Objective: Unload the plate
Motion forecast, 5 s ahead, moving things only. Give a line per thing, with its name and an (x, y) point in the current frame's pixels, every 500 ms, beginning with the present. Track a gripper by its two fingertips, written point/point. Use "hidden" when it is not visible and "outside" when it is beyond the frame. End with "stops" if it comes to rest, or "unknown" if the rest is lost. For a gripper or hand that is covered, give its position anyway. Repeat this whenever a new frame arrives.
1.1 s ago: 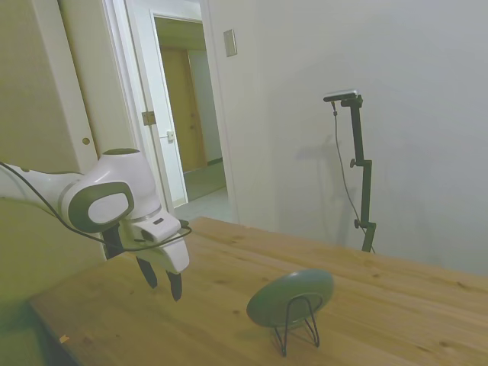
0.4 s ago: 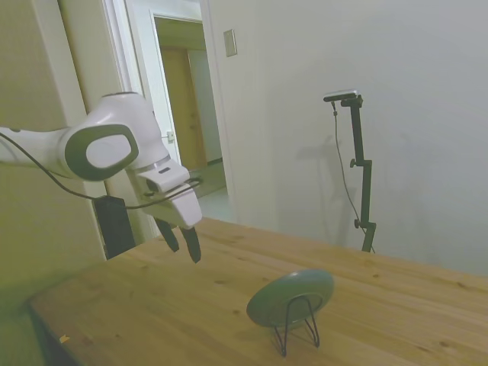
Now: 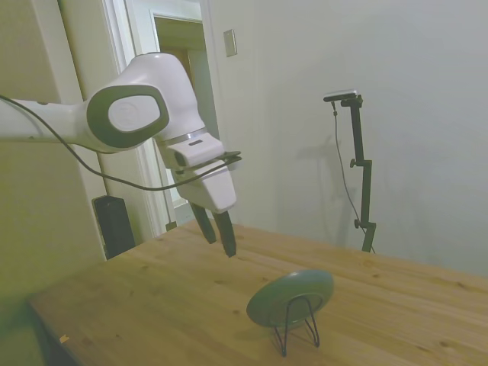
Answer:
green plate: (291, 298) (291, 298) (291, 298) (291, 298) (291, 298) (291, 298) (291, 298) (285, 297) (286, 283) (293, 262) (300, 240)
black wire plate stand: (294, 323) (294, 323) (294, 323) (294, 323) (294, 323) (294, 323) (294, 323) (286, 320) (281, 319) stops
gripper: (234, 252)/(216, 240) (261, 247)/(243, 236) (286, 260)/(266, 250) (295, 272)/(275, 263) (298, 281)/(277, 273) (302, 288)/(280, 278) (300, 288)/(287, 282) (297, 287)/(292, 285) (295, 278)/(295, 278) (307, 222)/(307, 222) (321, 220)/(321, 220)

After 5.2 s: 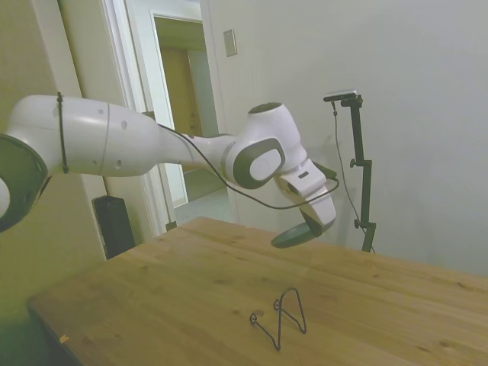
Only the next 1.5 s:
green plate: (303, 232) (301, 244) (299, 257) (297, 270)
gripper: (319, 231)/(319, 231) (311, 263)/(311, 263) (313, 278)/(313, 278) (316, 280)/(313, 277)

